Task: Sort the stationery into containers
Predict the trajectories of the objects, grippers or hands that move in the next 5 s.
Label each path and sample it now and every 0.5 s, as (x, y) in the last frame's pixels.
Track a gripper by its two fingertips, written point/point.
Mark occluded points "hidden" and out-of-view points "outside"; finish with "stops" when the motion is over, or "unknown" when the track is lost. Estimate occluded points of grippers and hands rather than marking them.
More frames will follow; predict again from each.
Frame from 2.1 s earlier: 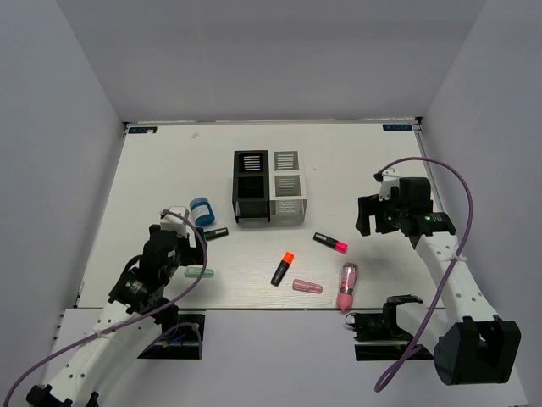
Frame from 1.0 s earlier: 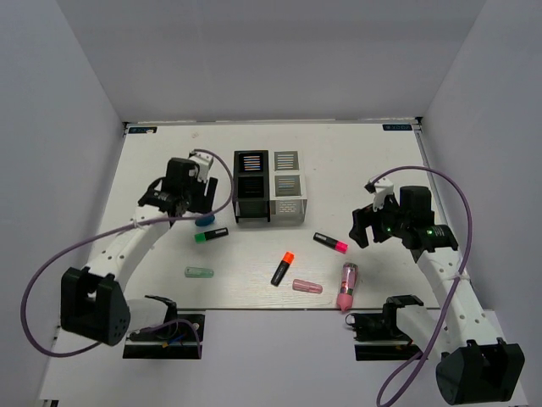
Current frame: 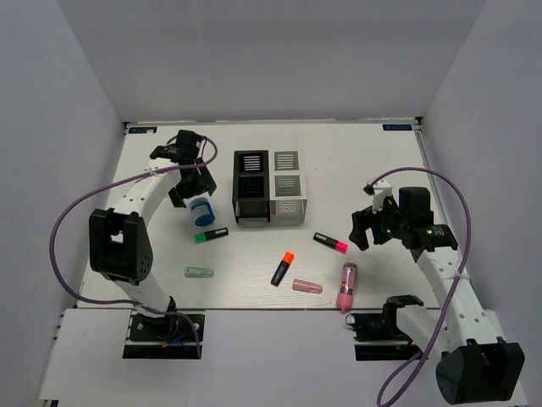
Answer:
blue jar with white label: (202, 211) (202, 211) (202, 211) (201, 211) (204, 201) (215, 161) hidden hidden hidden hidden hidden
robot's left gripper: (185, 205)/(208, 195) (187, 208)/(209, 197) (188, 215)/(209, 204) (191, 220)/(210, 211) (192, 210)/(210, 202) (214, 153)/(237, 153) (243, 147)/(264, 151) (241, 139)/(262, 142) (238, 143)/(259, 145) (239, 146)/(260, 148) (241, 150)/(261, 152)

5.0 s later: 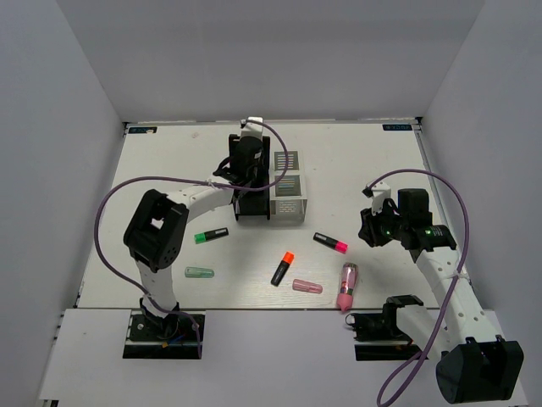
pink-capped black highlighter: (330, 242) (330, 242) (330, 242) (330, 242) (333, 240) (344, 231) (334, 178) hidden hidden hidden (289, 163)
robot's left gripper: (241, 150)/(261, 152) (234, 153)/(260, 154) (242, 156)/(245, 156) (180, 249)/(204, 251) (178, 246)/(203, 246) (179, 246)/(203, 247) (180, 247)/(204, 248) (180, 247)/(204, 249) (181, 248)/(205, 249) (210, 250)/(210, 250) (261, 253)/(277, 263)
robot's right gripper: (360, 234)/(366, 230) (356, 237)/(370, 228) (349, 243)/(360, 233) (332, 251)/(338, 240) (330, 243)/(332, 237) (346, 248)/(347, 242) (331, 166)/(331, 158) (303, 148)/(300, 141) (300, 156)/(295, 151) (295, 154)/(294, 153) (337, 193)/(337, 193)

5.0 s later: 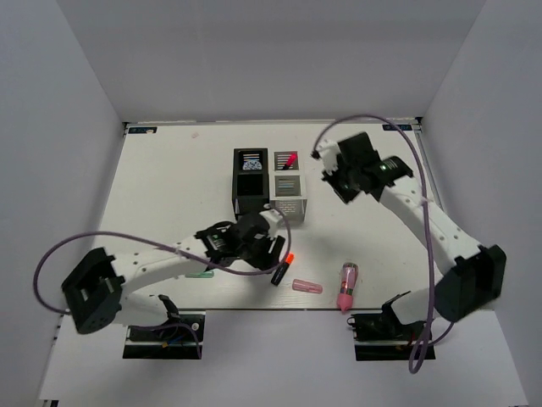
orange-capped black highlighter: (282, 269) (282, 269) (282, 268) (282, 260) (286, 195) (287, 150) (285, 155) (282, 166) stops
robot's left gripper: (261, 253)/(277, 263) (283, 245)/(298, 257) (286, 257)/(293, 262) (291, 246)/(298, 251) (287, 146)/(295, 149) (287, 134)/(295, 136) (284, 135)/(295, 138) (282, 147)/(282, 147) (186, 225)/(200, 212) (196, 247)/(201, 234) (197, 246)/(203, 231)
robot's right gripper: (338, 193)/(338, 193) (340, 220)/(356, 214) (343, 217)/(359, 215) (351, 216)/(352, 216) (341, 223)/(357, 219) (339, 227)/(353, 221) (338, 227)/(353, 221) (346, 223)/(346, 223) (342, 228)/(346, 226) stops

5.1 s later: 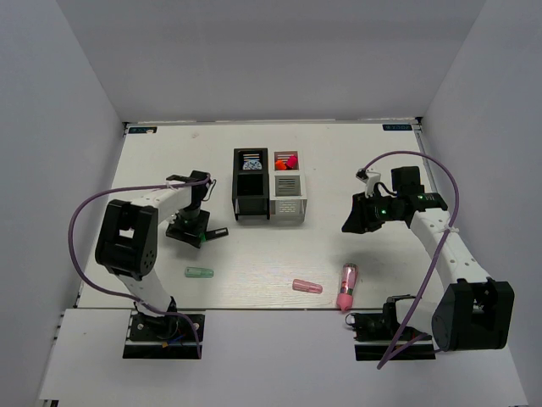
green-capped black highlighter: (212, 235) (210, 238) (234, 200) (288, 150) (296, 145) (296, 155) (296, 160) stops
robot's left gripper: (197, 248)/(203, 232) (198, 246)/(199, 238) (214, 188)/(221, 183) (287, 135)/(295, 137) (296, 132)/(303, 135) (289, 150)/(297, 153) (292, 141)/(292, 141) (210, 218)/(233, 223) (184, 259)/(208, 262) (177, 265)/(201, 267) (174, 266)/(199, 267)
robot's right gripper: (342, 228)/(348, 226) (343, 227)/(349, 225) (344, 228)/(346, 227) (340, 231)/(350, 226) (340, 232)/(350, 226) (337, 233)/(351, 226) (341, 235)/(348, 231) (348, 252)/(364, 246) (342, 273)/(363, 274) (341, 281)/(362, 281) (342, 283)/(357, 282)

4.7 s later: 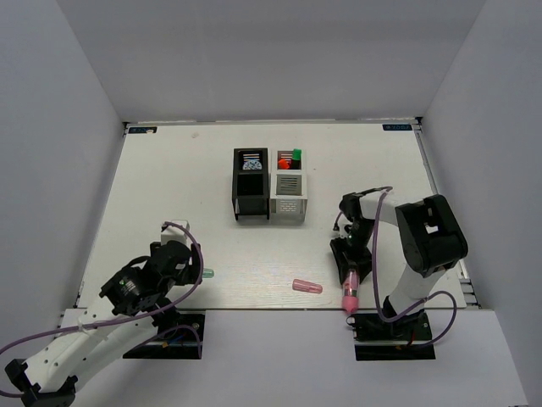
pink-capped tube of pens: (351, 290) (345, 274) (321, 197) (298, 173) (291, 180) (291, 183) stops
robot's left gripper: (175, 265)/(200, 267) (176, 266)/(200, 268) (180, 263)/(204, 266) (185, 259)/(209, 262) (185, 259)/(210, 261) (199, 265)/(199, 265) (183, 277)/(199, 257) (191, 281)/(198, 262) (191, 278)/(193, 270) (230, 193)/(238, 189) (250, 164)/(258, 165)
robot's right gripper: (343, 283)/(358, 282) (337, 270)/(351, 269) (313, 177)/(325, 173) (294, 161)/(305, 157) (282, 178)/(292, 170) (283, 173)/(284, 171) (311, 203)/(312, 202) (323, 220)/(333, 213) (328, 216)/(338, 209) (331, 216)/(333, 215) (327, 221)/(333, 216)

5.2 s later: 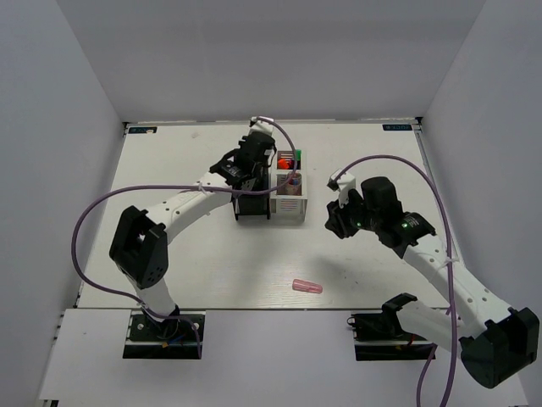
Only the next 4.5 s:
translucent pink eraser case: (307, 287) (307, 287) (307, 287) (307, 287) (307, 287) (303, 282) hidden (251, 163) (246, 175) (253, 197)
robot's left gripper: (249, 160)/(257, 161) (244, 171)/(257, 173) (250, 163)/(252, 164) (180, 229)/(209, 231) (166, 250)/(195, 250) (159, 257)/(188, 256) (159, 261)/(188, 260) (159, 262)/(188, 261) (159, 262)/(188, 261) (179, 263)/(179, 263)
robot's right gripper: (326, 224)/(333, 218) (322, 232)/(334, 220) (311, 262)/(313, 256) (304, 294)/(308, 271) (300, 289)/(301, 280) (296, 282)/(296, 275) (241, 177)/(245, 170) (250, 162)/(255, 158) (241, 171)/(246, 167) (254, 173)/(254, 173)

